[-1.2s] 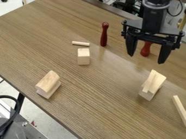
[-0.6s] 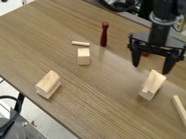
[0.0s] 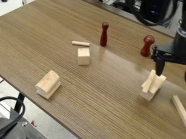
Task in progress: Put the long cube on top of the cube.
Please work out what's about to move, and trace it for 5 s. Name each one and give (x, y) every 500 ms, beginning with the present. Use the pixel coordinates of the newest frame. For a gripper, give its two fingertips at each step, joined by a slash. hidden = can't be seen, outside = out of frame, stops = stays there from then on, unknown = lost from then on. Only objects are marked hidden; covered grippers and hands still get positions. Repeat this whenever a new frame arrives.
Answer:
long rectangular wooden block: (182, 112) (182, 112) (182, 112) (182, 111) (183, 104) (183, 98) (180, 90) (172, 82) (165, 77) (160, 77) (156, 78)
black robot gripper: (159, 76)/(185, 84) (166, 85)/(185, 93) (169, 94)/(185, 102) (171, 100)/(185, 107) (174, 96)/(185, 102) (177, 93)/(185, 96) (175, 87)/(184, 89) (168, 79)/(177, 81) (162, 73)/(171, 76) (158, 73)/(166, 76) (153, 75)/(162, 78)

